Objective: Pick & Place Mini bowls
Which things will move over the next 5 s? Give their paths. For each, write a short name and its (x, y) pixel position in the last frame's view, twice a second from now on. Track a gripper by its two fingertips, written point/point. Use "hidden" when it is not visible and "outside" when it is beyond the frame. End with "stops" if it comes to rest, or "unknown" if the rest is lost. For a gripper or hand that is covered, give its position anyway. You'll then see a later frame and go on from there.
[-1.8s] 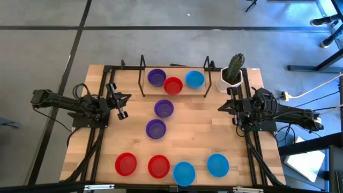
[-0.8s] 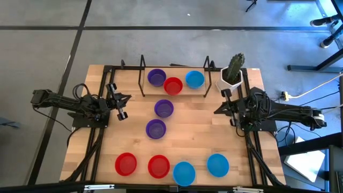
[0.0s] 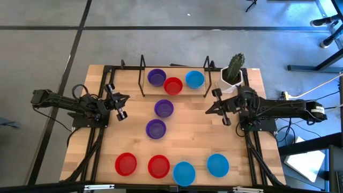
robot's left gripper: (130, 96)/(130, 96) (140, 91)/(140, 91) (150, 100)/(150, 101) (150, 128)/(149, 133) (151, 133)/(149, 139) (151, 131)/(149, 137) (151, 131)/(149, 137) (151, 132)/(149, 138) (153, 133)/(150, 138) (153, 133)/(150, 138) (149, 136)/(149, 136)

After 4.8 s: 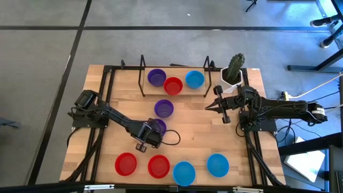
purple mini bowl: (156, 128) (147, 124) (143, 124) (135, 116) (138, 104) (145, 76) (154, 74) (157, 74) stops
robot's left gripper: (152, 135)/(151, 137) (143, 134)/(143, 134) (141, 135)/(141, 135) (134, 125)/(134, 125) (140, 113)/(140, 113) (151, 80)/(151, 80) (158, 79)/(158, 79) (158, 82)/(158, 82) stops

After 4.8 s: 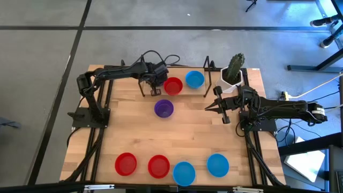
robot's left gripper: (157, 82)/(157, 83) (158, 82)/(158, 83) (158, 82)/(159, 86) (157, 81)/(157, 87) (151, 90)/(150, 92) (141, 79)/(142, 80) (142, 85)/(142, 85) (143, 86)/(143, 87) stops

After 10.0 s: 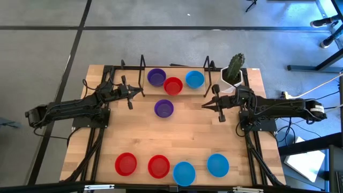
blue mini bowl: (218, 165) (218, 165) (218, 165) (218, 165) (217, 163) (216, 153) (214, 143) (215, 130) (218, 118) (211, 104) (193, 77)
robot's right gripper: (202, 106)/(202, 105) (206, 124)/(206, 123) (216, 140)/(214, 135) (217, 157)/(215, 150) (216, 160)/(214, 153) (217, 153)/(217, 152) (208, 149)/(208, 148) (211, 116)/(211, 115) (215, 112)/(215, 112) (209, 97)/(209, 97) (197, 63)/(197, 63)

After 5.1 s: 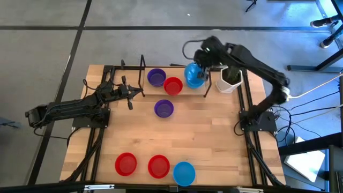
robot's right gripper: (196, 62)/(196, 62) (195, 64)/(196, 64) (197, 70)/(197, 70) (197, 71)/(197, 69) (194, 62)/(195, 59) (201, 69)/(201, 68) (213, 96)/(213, 96) (211, 107)/(211, 107) stops

